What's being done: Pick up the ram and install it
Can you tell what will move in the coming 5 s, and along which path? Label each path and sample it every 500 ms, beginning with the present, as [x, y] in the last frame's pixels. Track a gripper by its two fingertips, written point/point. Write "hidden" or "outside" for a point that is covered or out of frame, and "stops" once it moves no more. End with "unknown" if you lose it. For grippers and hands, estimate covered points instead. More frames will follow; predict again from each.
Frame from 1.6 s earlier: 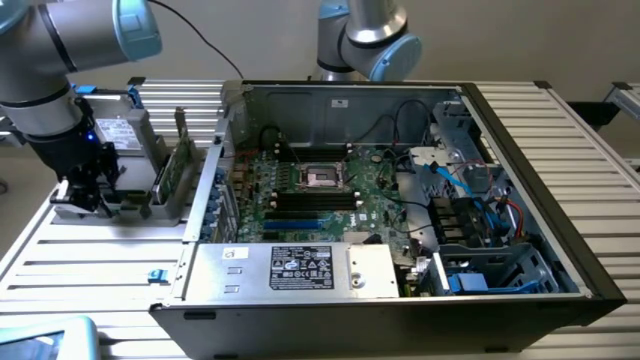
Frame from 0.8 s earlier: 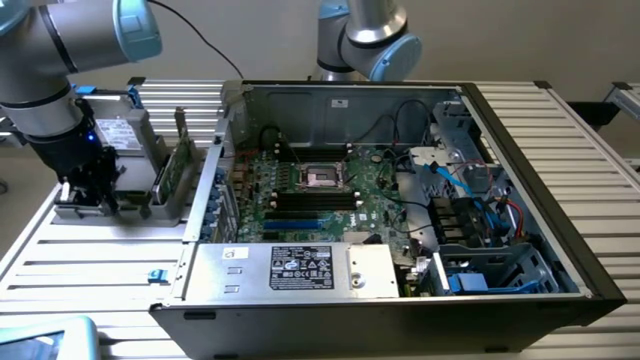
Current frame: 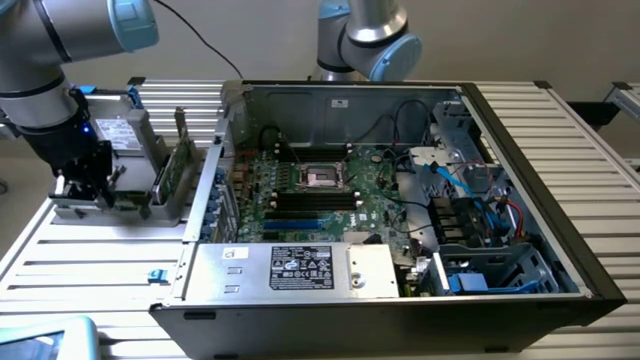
green RAM stick: [95, 203] [89, 195] [83, 186] [75, 178] [68, 168] [63, 157] [67, 147] [71, 139] [80, 131] [89, 123] [97, 114]
gripper: [107, 204]/[106, 206] [101, 196]/[100, 197] [94, 186]/[93, 188] [87, 176]/[86, 178] [80, 166]/[79, 167] [76, 154]/[75, 156] [77, 143]/[76, 145] [86, 136]/[84, 138] [96, 129]/[94, 131] [104, 120]/[103, 121] [113, 111]/[112, 112]

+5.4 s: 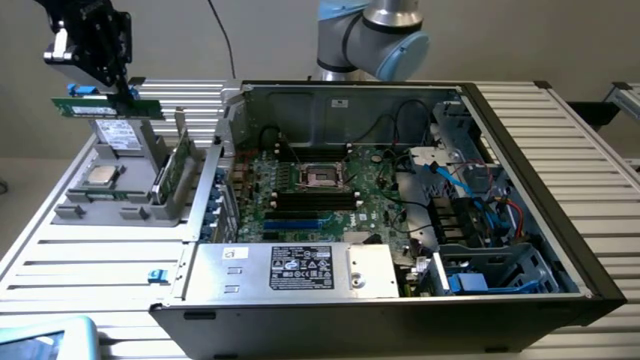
green RAM stick: [108, 108] [123, 102] [139, 98] [157, 96] [176, 94] [194, 94] [213, 94] [232, 94] [249, 92] [267, 91] [285, 89]
gripper: [124, 105]/[123, 107] [139, 99]/[138, 100] [156, 94]/[156, 95] [175, 92]/[174, 93] [193, 92]/[192, 93] [212, 91]/[212, 92] [231, 91]/[230, 92] [250, 91]/[249, 92] [268, 90]/[268, 92] [287, 89]/[286, 90] [301, 86]/[301, 87]

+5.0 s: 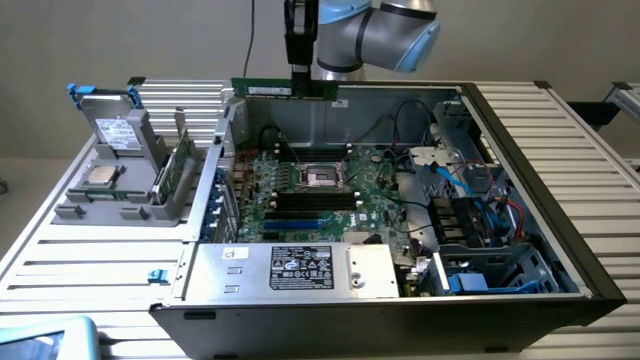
green RAM stick: [285, 89] [294, 85] [303, 81] [314, 78] [317, 77] [318, 76] [318, 76] [318, 77] [318, 77] [318, 78] [318, 84]
gripper: [301, 86]/[301, 87] [309, 80]/[309, 81] [317, 77]/[317, 78] [329, 75]/[329, 76] stops

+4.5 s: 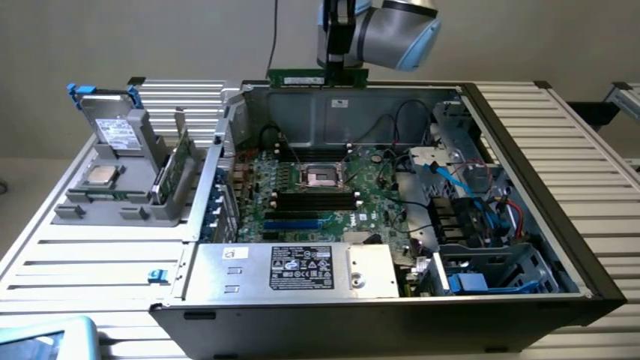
green RAM stick: [318, 78] [318, 84] [318, 89] [318, 95] [318, 100] [317, 105] [317, 111] [317, 117] [317, 124] [317, 130] [317, 135]
gripper: [333, 75]/[333, 76] [333, 78]/[333, 79] [332, 84]/[332, 85] [332, 90]/[332, 91] [332, 97]/[332, 98] [331, 102]/[331, 103] [331, 108]/[331, 109] [331, 114]/[331, 115] [331, 121]/[331, 122] [330, 128]/[330, 129] [330, 133]/[330, 134]

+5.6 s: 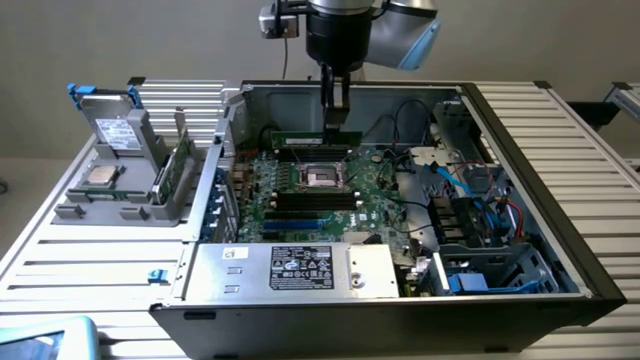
green RAM stick: [317, 139] [317, 142] [316, 143] [316, 146] [316, 150] [316, 155] [317, 159] [317, 164] [317, 169] [317, 172] [318, 176]
gripper: [330, 136]/[330, 138] [330, 139]/[330, 140] [330, 141]/[330, 143] [330, 143]/[330, 144] [330, 147]/[330, 148] [330, 152]/[330, 153] [330, 157]/[330, 158] [330, 162]/[330, 163] [330, 166]/[330, 167] [331, 170]/[331, 171] [331, 173]/[331, 175]

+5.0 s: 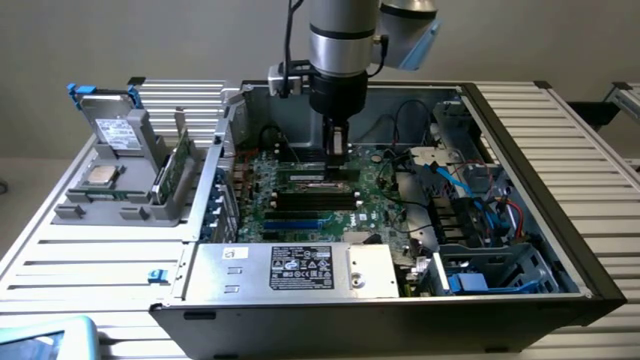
green RAM stick: [318, 176] [318, 180] [318, 184] [318, 189] [318, 192] [317, 193] stops
gripper: [331, 173]/[331, 175] [331, 178]/[331, 179] [330, 181]/[330, 183] [330, 186]/[330, 187] [330, 190]/[330, 191] stops

